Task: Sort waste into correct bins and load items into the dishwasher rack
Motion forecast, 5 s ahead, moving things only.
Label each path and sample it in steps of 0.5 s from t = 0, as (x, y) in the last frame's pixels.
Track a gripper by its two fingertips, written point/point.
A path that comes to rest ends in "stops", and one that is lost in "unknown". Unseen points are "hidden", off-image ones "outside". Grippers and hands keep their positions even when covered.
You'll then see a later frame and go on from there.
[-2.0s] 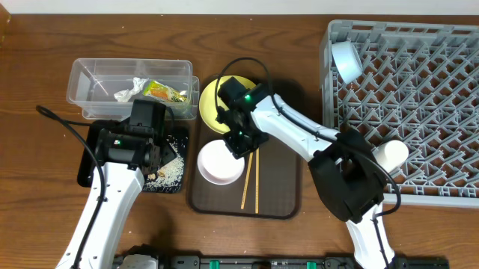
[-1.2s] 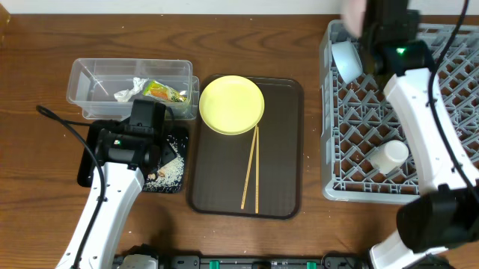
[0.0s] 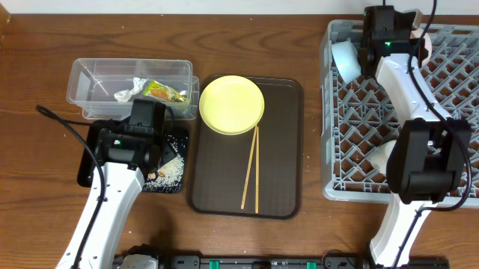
pink bowl: (418, 47) (394, 55) hidden (385, 58) (385, 58) hidden hidden (385, 58) stops
yellow plate: (231, 105) (231, 105) (231, 105) (231, 105) (239, 100) (278, 75) (317, 51) (373, 59) (398, 81) (395, 94) (392, 98)
robot's right gripper: (425, 53)/(426, 53) (384, 76)/(395, 74) (356, 59)/(380, 60) (270, 81)/(290, 78) (258, 107)/(272, 105) (263, 97)/(263, 97) (333, 47)/(333, 47) (438, 49)/(438, 49) (447, 75)/(447, 75) (412, 76)/(440, 76) (387, 60)/(421, 64)

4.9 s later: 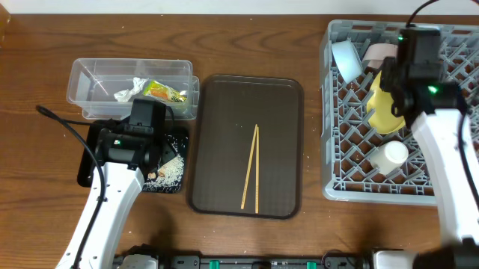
wooden chopstick: (257, 170) (257, 170) (257, 170) (257, 170) (257, 170) (257, 170) (258, 170) (280, 160) (302, 148) (325, 136) (339, 130)
robot's left gripper: (137, 166)/(160, 151) (136, 169)/(160, 155) (135, 176)/(159, 162) (134, 181)/(158, 166) stops
robot's right gripper: (396, 65)/(431, 69) (306, 105)/(330, 103) (255, 164)/(276, 158) (244, 185)/(265, 180) (245, 164)/(268, 161) (252, 167)/(274, 164) (258, 179)/(266, 178) (281, 169)/(281, 169) (318, 129)/(318, 129) (348, 126)/(349, 126) (334, 120)/(354, 121)

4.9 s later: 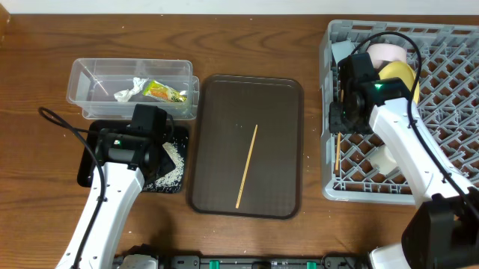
wooden chopstick: (247, 167) (247, 167) (247, 167) (253, 162) (284, 137) (323, 112) (333, 125) (341, 135) stops
robot's left gripper: (134, 180)/(158, 166) (134, 180)/(158, 166) (134, 180)/(158, 166) (134, 180)/(158, 166) (134, 180)/(158, 166) (134, 180)/(158, 166) (134, 180)/(158, 166) (144, 169)/(169, 159) (148, 188)/(184, 179) (139, 185)/(179, 177) (125, 184)/(168, 178)
robot's right gripper: (336, 124)/(355, 125) (285, 104)/(304, 102) (237, 155)/(254, 152) (245, 168)/(253, 168) (271, 155)/(271, 155) (324, 114)/(324, 114) (346, 120)/(348, 120) (325, 111)/(357, 114) (325, 126)/(364, 129) (331, 140)/(371, 143) (345, 182)/(386, 185)

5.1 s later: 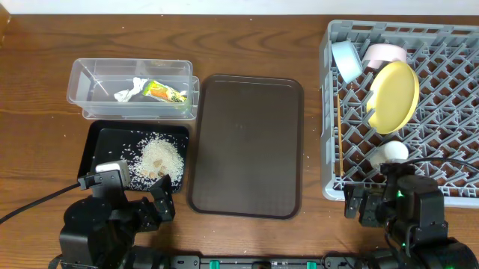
robot's left gripper: (125, 184)/(168, 178) (125, 184)/(168, 178) (125, 184)/(168, 178) (125, 184)/(168, 178) (125, 184)/(168, 178) (125, 184)/(168, 178) (124, 187)/(167, 181) (123, 187)/(162, 177) (130, 157)/(167, 150) stops
robot's right gripper: (346, 188)/(387, 191) (348, 191)/(390, 195) (358, 174)/(403, 173) (346, 150)/(387, 149) (344, 153)/(384, 152) stops

